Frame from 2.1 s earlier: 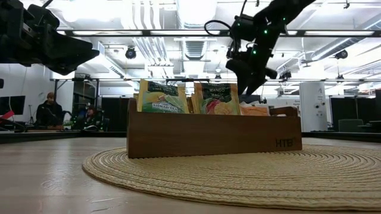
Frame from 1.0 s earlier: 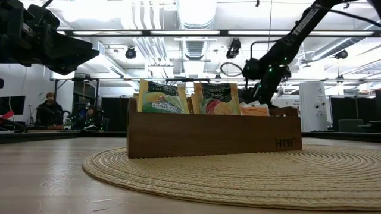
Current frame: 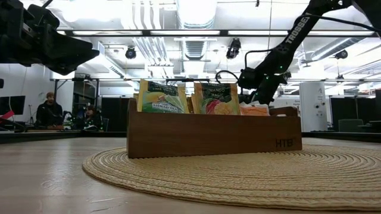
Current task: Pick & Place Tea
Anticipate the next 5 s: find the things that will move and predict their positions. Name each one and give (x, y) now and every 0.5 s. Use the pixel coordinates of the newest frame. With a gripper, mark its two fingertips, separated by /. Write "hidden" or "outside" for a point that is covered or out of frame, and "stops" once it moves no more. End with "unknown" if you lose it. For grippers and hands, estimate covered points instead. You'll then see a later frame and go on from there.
orange tea packet: hidden hidden hidden hidden hidden (244, 87) (258, 78) (265, 68) (263, 73) (264, 85) (266, 102)
robot's right gripper: (237, 132)/(245, 137) (234, 134)/(242, 137) (243, 138)/(244, 138) (245, 132)/(245, 132) (240, 97)/(240, 97) (246, 69)/(246, 69) (265, 59)/(265, 59) (272, 48)/(272, 48) (273, 62)/(273, 62) (269, 62)/(269, 62) (270, 82)/(270, 82)

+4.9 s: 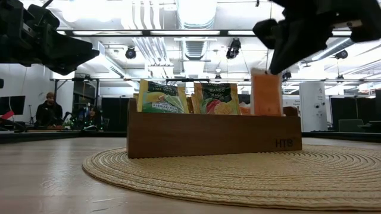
orange tea packet: (266, 97) (264, 120) (263, 116) (263, 121) stops
robot's right gripper: (271, 72)/(271, 72) (267, 100)/(267, 100) (256, 80)/(256, 80) (258, 86)/(254, 85) (249, 79)/(242, 75) (248, 78)/(234, 65) (220, 50)/(214, 39) (199, 43)/(203, 47) (199, 91)/(205, 100) (200, 115)/(209, 122) (197, 117)/(204, 122)

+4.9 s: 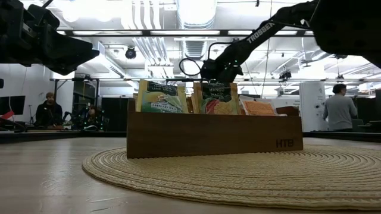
robot's right gripper: (197, 117)/(204, 122) (196, 131)/(203, 135) (197, 135)/(204, 138) (198, 139)/(205, 140) (204, 141)/(208, 141) (208, 138)/(208, 138) (206, 99)/(206, 99) (234, 48)/(234, 48) (252, 58)/(252, 58) (260, 81)/(259, 81) (258, 85)/(258, 85)

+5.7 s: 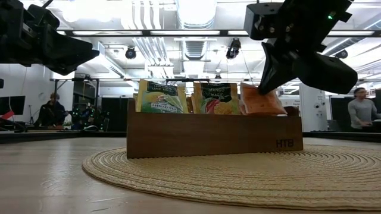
orange tea packet: (263, 101) (263, 108) (263, 111) (263, 112) (262, 112) (262, 112) (262, 112) (259, 112) (243, 112) (229, 115) (225, 116)
wooden box of tea packets: (214, 130) (214, 130) (214, 130) (214, 130) (214, 130) (214, 130) (214, 130) (210, 130) (194, 131) (185, 130) (184, 130)
round woven placemat: (247, 172) (247, 172) (247, 172) (247, 172) (247, 172) (247, 172) (247, 172) (244, 173) (230, 172) (216, 162) (204, 153)
robot's right gripper: (261, 92)/(261, 92) (262, 95)/(257, 86) (259, 86)/(252, 75) (250, 82)/(247, 74) (266, 99)/(260, 92) (275, 59)/(271, 58) (273, 20)/(260, 25) (303, 117)/(303, 117) (277, 173)/(276, 173) (225, 175)/(225, 175) (213, 163)/(213, 163)

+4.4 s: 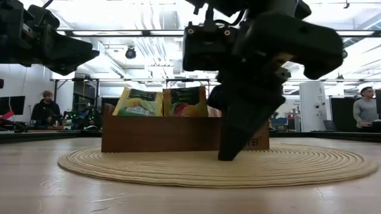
orange tea packet: (229, 115) (226, 116) (223, 116) (221, 117) (223, 117) (227, 117) stops
round woven placemat: (218, 163) (206, 155) (204, 151) (205, 150) (206, 151) stops
robot's right gripper: (228, 177)/(228, 177) (215, 164)/(215, 164) (208, 159)/(208, 159) (205, 150)/(205, 150) (211, 157)/(211, 157) (198, 179)/(198, 179) (192, 139)/(192, 139) (175, 87)/(175, 87) (206, 56)/(206, 56) (257, 19)/(257, 19) (298, 9)/(298, 9)

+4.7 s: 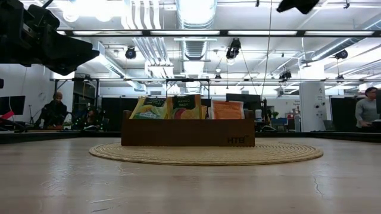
robot's right gripper: (278, 9)/(278, 9) outside outside outside (342, 30)/(342, 30) (333, 46)/(333, 46) stops

